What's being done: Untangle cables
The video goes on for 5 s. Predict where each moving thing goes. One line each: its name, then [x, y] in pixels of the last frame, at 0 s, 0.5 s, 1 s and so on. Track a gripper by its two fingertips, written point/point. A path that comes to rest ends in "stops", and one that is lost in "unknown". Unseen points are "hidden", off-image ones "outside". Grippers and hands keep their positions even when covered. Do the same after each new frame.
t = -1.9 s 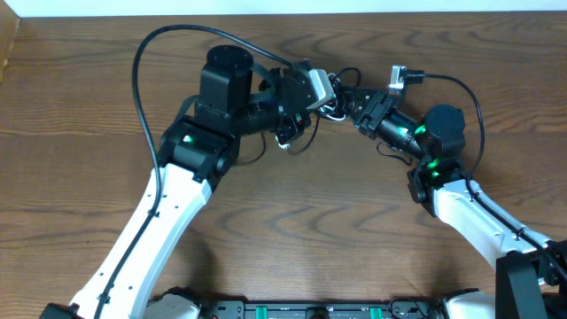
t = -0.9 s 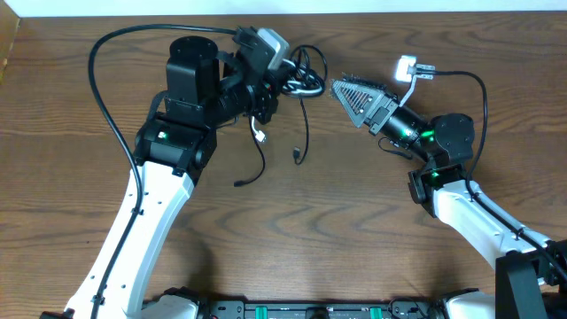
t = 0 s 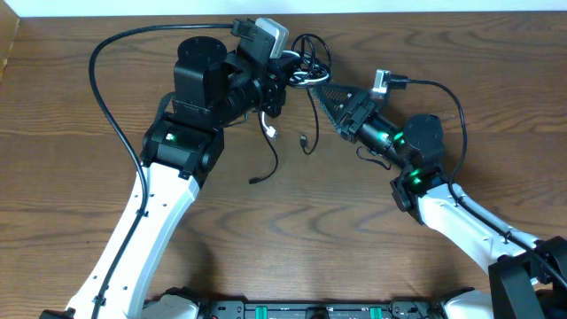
black cable: [299, 89] [298, 87] [297, 85] [299, 83] [301, 82] [322, 92] [327, 90] [320, 80] [313, 85] [318, 94] [325, 113]
white cable: [294, 80] [291, 78] [295, 76] [301, 73] [305, 72] [325, 82] [329, 82] [320, 77] [308, 78] [308, 82] [317, 94]
robot's left gripper: [298, 58]/[299, 59] [296, 57]/[297, 58] [300, 55]/[302, 57] [307, 54]/[308, 55] [308, 55]/[309, 56] [340, 78]/[341, 80] [344, 73]/[345, 74] [328, 59]/[329, 60] [311, 49]/[312, 50] [307, 46]/[309, 47] [273, 28]/[274, 29]
robot's right gripper: [317, 86]/[321, 100] [324, 80]/[324, 94] [335, 72]/[335, 89] [334, 74]/[335, 93] [333, 73]/[331, 88] [331, 72]/[329, 87] [327, 76]/[328, 91] [318, 91]/[324, 106] [320, 105]/[330, 118] [326, 115]/[340, 128] [346, 121]/[361, 135]

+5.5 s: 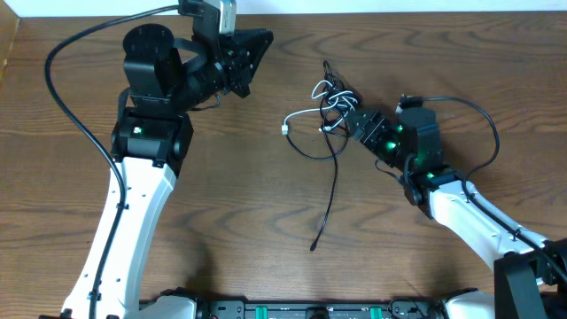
black cable: [331, 132] [331, 132] [331, 132] [331, 132] [331, 132] [327, 130] [320, 133] [316, 138] [315, 138] [316, 139] [318, 142]
white cable: [326, 106] [327, 107] [327, 107] [327, 107] [333, 110] [337, 114] [330, 114] [327, 115] stops
robot's left gripper: [270, 36]/[271, 37] [265, 64]/[283, 72] [296, 97]/[317, 112] [307, 92]/[328, 111] [322, 100]/[339, 119] [331, 108]/[332, 109] [328, 104]/[329, 105] [334, 113]/[334, 114] [330, 111]/[330, 112] [331, 111]/[331, 113] [338, 116]/[338, 117]
robot's right gripper: [350, 111]/[367, 126] [363, 100]/[393, 107] [375, 99]/[410, 107] [374, 103]/[411, 112] [372, 105]/[408, 112] [380, 110]/[399, 113] [370, 107]/[397, 105] [360, 105]/[383, 95] [354, 112]/[372, 98] [355, 110]/[374, 96] [348, 114]/[367, 100]

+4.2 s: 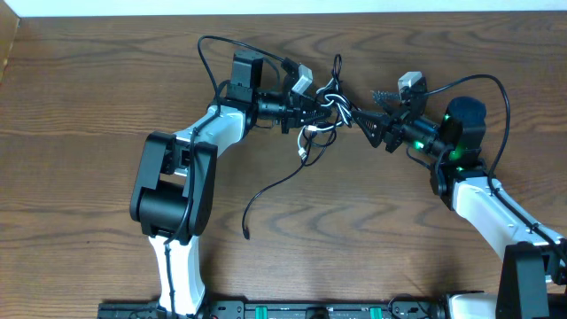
black cable: [315, 138] [317, 140] [319, 142] [321, 142] [323, 138] [321, 136] [323, 136] [327, 138] [329, 137] [351, 114] [362, 98]
white cable: [325, 114] [326, 117] [328, 119] [329, 121] [330, 121] [330, 118] [333, 118] [340, 119] [344, 118] [367, 97] [379, 79]
robot's left gripper: [330, 111]/[331, 112] [331, 112]/[331, 113] [342, 118]/[342, 119] [342, 117]/[342, 118] [343, 115]/[344, 116] [342, 113]/[343, 114] [346, 115]/[347, 116] [352, 119]/[353, 120] [351, 117]/[353, 121] [332, 88]/[342, 105] [341, 102]/[356, 119]
robot's right gripper: [354, 113]/[372, 98] [356, 110]/[375, 96] [347, 116]/[367, 103] [351, 119]/[365, 110] [340, 126]/[359, 114] [341, 126]/[354, 119] [346, 122]/[360, 116] [353, 120]/[359, 118] [358, 118]/[358, 118] [385, 105]/[385, 105] [386, 86]/[386, 86]

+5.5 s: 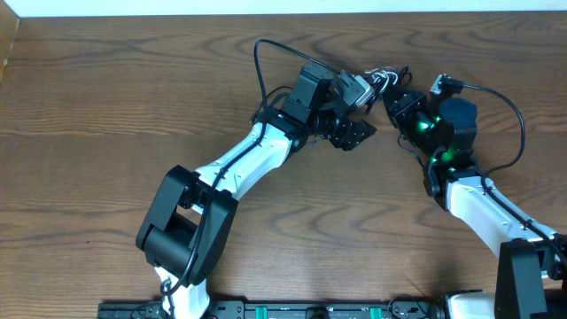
black cable: [359, 95] [361, 90] [356, 90] [354, 93] [353, 96] [353, 94] [353, 94] [345, 91] [327, 84] [309, 77] [321, 83]
white cable: [377, 79] [384, 78] [377, 79] [376, 81] [374, 83] [374, 82] [374, 84] [365, 82] [344, 78] [323, 73] [335, 82]
robot's left gripper: [357, 108]/[375, 130] [360, 78]/[378, 107] [365, 79]/[383, 108] [372, 93]/[374, 96] [368, 94]/[372, 101] [364, 88]/[373, 102] [367, 88]/[375, 101] [366, 93]/[368, 95] [347, 84]/[349, 86] [289, 61]/[291, 62] [329, 76]/[330, 78]
robot's right gripper: [383, 87]/[383, 87] [388, 83]/[388, 83] [380, 85]/[380, 85] [379, 86]/[379, 86] [378, 90]/[378, 90] [379, 91]/[379, 91] [380, 92]/[380, 92] [378, 91]/[378, 91] [371, 94]/[371, 94] [377, 100]/[377, 100] [365, 89]/[371, 101]

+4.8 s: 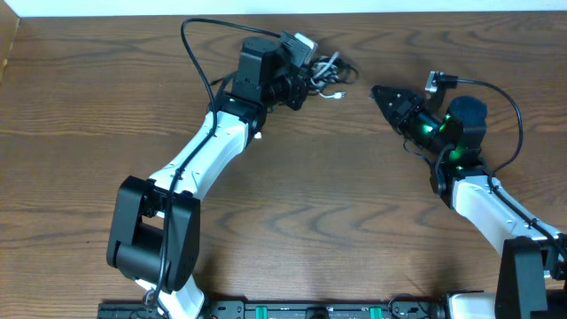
black cable: [312, 78] [335, 90] [346, 93] [346, 96] [347, 99] [337, 94] [324, 86] [311, 79] [343, 92] [350, 93] [352, 94]
white cable: [322, 77] [353, 90] [361, 96] [360, 98] [358, 100] [347, 94] [332, 85] [318, 77] [352, 89] [360, 89] [361, 89]
robot's left gripper: [313, 70]/[314, 72] [344, 83]/[346, 85] [358, 89]/[359, 91] [362, 93]/[364, 96] [351, 85]/[353, 87] [339, 79]/[340, 81] [286, 54]/[288, 55] [301, 61]/[303, 62] [349, 81]/[350, 83] [358, 83]/[359, 85] [347, 77]/[348, 79]
robot's right gripper: [373, 88]/[378, 97] [360, 91]/[364, 103] [366, 91]/[370, 100] [374, 99]/[374, 99] [374, 104]/[374, 104] [370, 106]/[370, 106] [383, 109]/[383, 109] [384, 95]/[386, 99] [377, 97]/[380, 103] [376, 93]/[383, 107] [376, 94]/[383, 109]

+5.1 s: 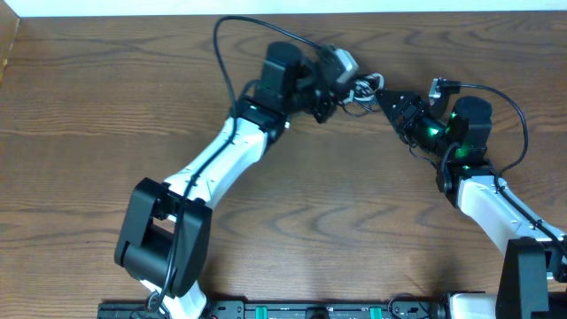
black cable: [352, 94] [363, 102] [353, 92] [349, 90] [347, 89] [354, 97] [360, 104] [364, 109] [363, 108] [361, 104] [356, 100]
white cable: [361, 90] [374, 100] [363, 90] [359, 86] [357, 85] [364, 96] [370, 106] [374, 116] [376, 121] [376, 121] [377, 112]
robot's left gripper: [356, 83]/[358, 85] [368, 91]/[369, 93] [344, 75]/[346, 77] [321, 66]/[323, 67] [351, 80]/[352, 82] [368, 88]/[369, 91] [367, 89]/[369, 91] [358, 80]/[360, 82] [345, 69]/[347, 71] [344, 70]/[346, 72] [351, 78]/[352, 80]
robot's right gripper: [377, 94]/[384, 108] [382, 104]/[382, 104] [376, 98]/[376, 98] [370, 99]/[371, 101] [377, 94]/[383, 106] [385, 99]/[385, 99] [382, 111]/[382, 111] [387, 134]/[387, 134] [395, 144]/[395, 144] [410, 141]/[410, 141] [445, 92]/[447, 93]

